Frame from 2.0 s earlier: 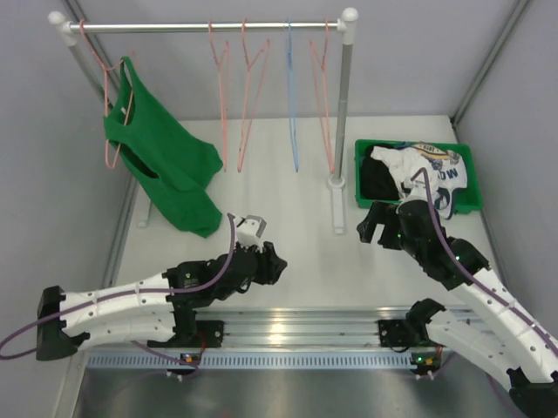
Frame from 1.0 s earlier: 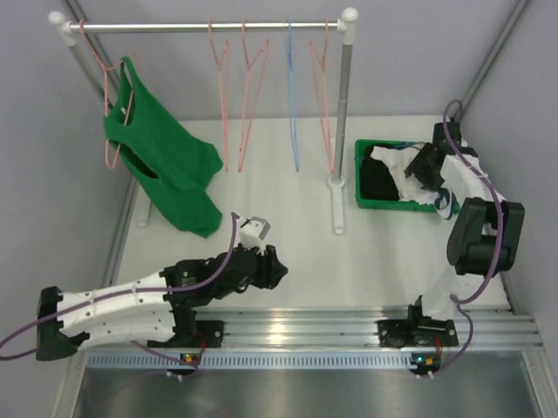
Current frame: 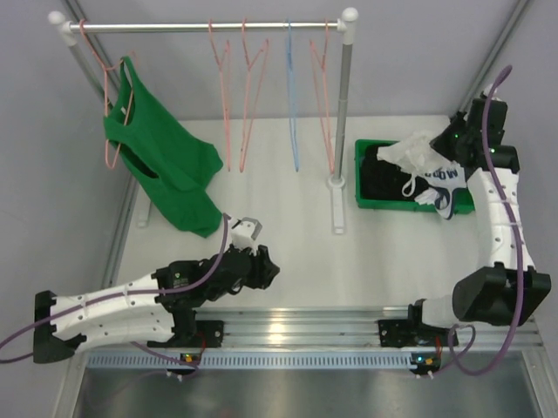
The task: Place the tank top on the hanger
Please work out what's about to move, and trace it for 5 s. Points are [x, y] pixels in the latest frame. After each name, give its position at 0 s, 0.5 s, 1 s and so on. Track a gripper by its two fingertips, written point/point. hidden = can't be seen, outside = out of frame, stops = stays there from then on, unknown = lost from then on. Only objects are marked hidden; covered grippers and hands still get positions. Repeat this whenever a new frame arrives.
white tank top: [415, 156] [379, 172] [331, 253] [328, 250] [328, 241] stops
robot's left gripper: [265, 264]/[278, 268] [261, 262]/[275, 266] [265, 265]/[278, 268] [275, 278]/[288, 282] [293, 273]/[307, 276] [305, 271]/[313, 272] [307, 269]/[307, 269] [300, 267]/[300, 267] [293, 267]/[301, 268] [290, 272]/[303, 275] [301, 270]/[301, 270]
robot's right gripper: [433, 143]/[434, 144] [388, 158]/[390, 158] [329, 240]/[331, 240] [328, 219]/[337, 223] [346, 231]/[358, 235] [357, 254]/[365, 257] [350, 262]/[358, 265] [345, 263]/[354, 267] [347, 265]/[348, 265] [352, 265]/[352, 265] [353, 268]/[356, 269]

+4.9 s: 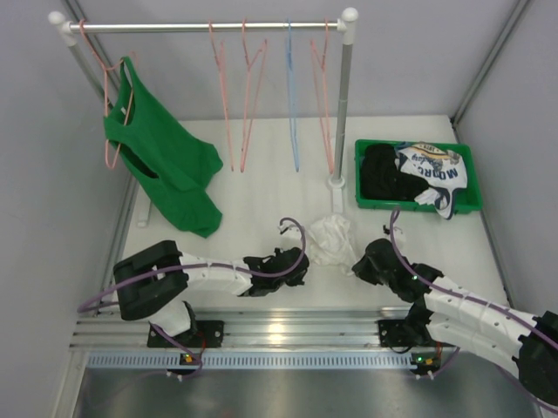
white tank top: [330, 242] [328, 243] [325, 245] [324, 249] [322, 226] [324, 215] [315, 236] [312, 243] [312, 243] [312, 243] [317, 236]
robot's left gripper: [301, 270]/[303, 270] [297, 269]/[297, 269] [289, 265]/[289, 265] [271, 235]/[271, 235] [266, 197]/[266, 197] [254, 178]/[254, 178] [261, 267]/[261, 267] [268, 253]/[268, 253] [269, 254]/[269, 254] [265, 253]/[265, 253] [250, 229]/[250, 229]
robot's right gripper: [354, 268]/[355, 268] [352, 268]/[357, 270] [358, 267]/[359, 267] [381, 219]/[382, 219] [384, 189]/[385, 190] [394, 169]/[395, 169] [355, 260]/[366, 263] [344, 258]/[351, 259] [342, 267]/[349, 268] [346, 264]/[346, 264] [371, 212]/[371, 212]

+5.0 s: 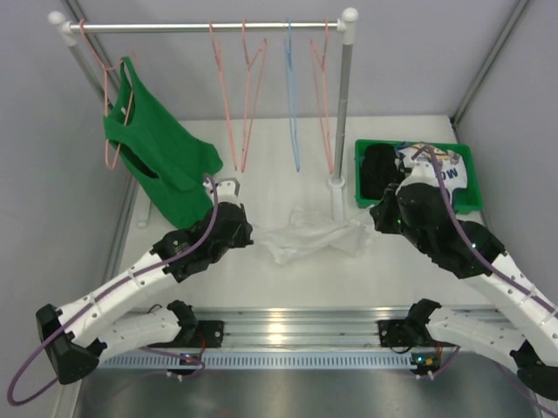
white tank top: [317, 235] [317, 228] [317, 247] stops
pink wire hanger: [225, 94] [225, 94] [225, 94] [225, 94] [225, 94] [225, 94] [225, 94] [225, 94] [228, 90] [222, 95] [214, 96]
robot's left gripper: [249, 227]/[249, 227] [249, 209]/[249, 209] [251, 266]/[251, 266] [252, 272]/[255, 272] [243, 269]/[253, 268] [239, 261]/[249, 260] [225, 222]/[236, 220] [203, 107]/[230, 99] [200, 86]/[222, 80] [209, 96]/[229, 92] [209, 98]/[220, 96]
robot's right gripper: [372, 209]/[373, 209] [375, 195]/[376, 195] [364, 266]/[365, 266] [363, 270]/[365, 270] [359, 268]/[370, 272] [359, 254]/[373, 258] [363, 240]/[380, 243] [364, 241]/[382, 244] [366, 241]/[385, 243] [365, 243]/[384, 246] [364, 246]/[383, 248]

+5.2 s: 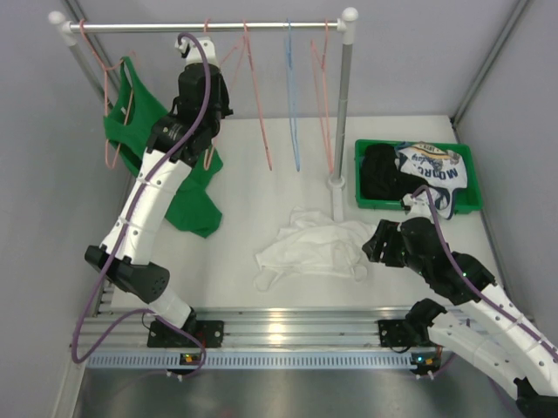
pink wire hanger: [210, 96] [209, 94] [206, 90] [203, 88] [201, 105] [196, 142] [201, 208] [218, 242] [235, 255] [250, 259] [269, 263]
robot's left gripper: [210, 97]/[217, 96] [210, 95]/[212, 94] [208, 91]/[210, 91] [201, 85]/[203, 85] [202, 108]/[204, 108] [190, 139]/[192, 139] [198, 213]/[200, 213] [219, 245]/[220, 245] [231, 255]/[233, 255] [245, 260]/[245, 261] [264, 272]/[265, 273]
robot's right gripper: [364, 246]/[383, 248] [364, 247]/[383, 249] [364, 247]/[383, 249] [364, 247]/[382, 249] [363, 247]/[381, 249] [362, 246]/[379, 248] [359, 252]/[375, 255] [360, 272]/[372, 275] [356, 264]/[365, 267] [361, 266]/[362, 267] [363, 259]/[364, 260]

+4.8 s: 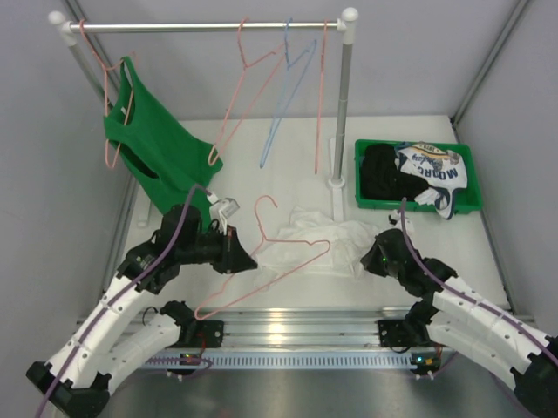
pink wire hanger: [262, 260] [280, 267] [289, 265] [288, 265] [293, 270] [308, 265] [324, 264] [333, 263] [339, 262] stops
robot's left gripper: [256, 265]/[257, 265] [275, 277]/[276, 277] [281, 270]/[282, 270] [280, 271]/[281, 272] [283, 275]/[284, 276] [299, 269]/[299, 270] [317, 267]/[318, 268] [325, 265]/[326, 266] [331, 265]/[332, 266] [332, 266]/[333, 267] [326, 258]/[332, 264]
robot's right gripper: [363, 259]/[363, 260] [364, 260]/[364, 260] [364, 259]/[365, 259] [364, 259]/[365, 259] [364, 259]/[365, 260] [364, 260]/[365, 260] [366, 261]/[366, 261] [361, 250]/[374, 252] [338, 246]/[351, 243] [341, 240]/[344, 239] [341, 238]/[344, 238]

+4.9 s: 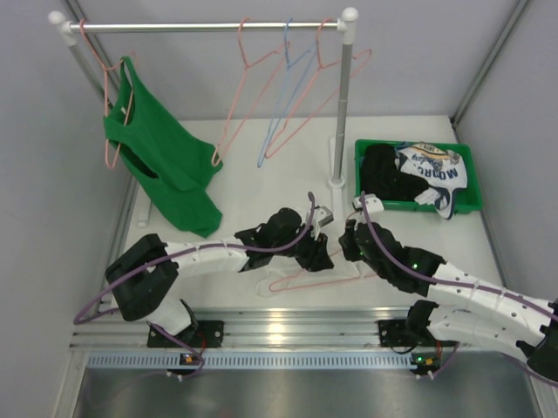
pink wire hanger: [340, 261] [341, 260] [341, 260] [342, 259] [343, 259] [340, 257] [336, 252] [333, 242] [335, 235] [334, 231] [334, 229]
robot's left gripper: [328, 260]/[333, 266] [303, 232]/[314, 237] [248, 267]/[258, 266] [243, 288]/[254, 286] [255, 293]/[260, 292] [262, 285]/[262, 285] [270, 272]/[270, 272] [284, 252]/[284, 252] [280, 238]/[292, 242] [279, 240]/[290, 249] [287, 244]/[295, 253]
robot's right gripper: [341, 238]/[344, 238] [341, 239]/[344, 238] [343, 238]/[346, 238] [345, 238]/[348, 237] [345, 238]/[348, 238] [345, 235]/[348, 234] [342, 231]/[345, 231] [334, 221]/[337, 221] [338, 214]/[341, 213] [338, 208]/[341, 208] [338, 204]/[341, 204]

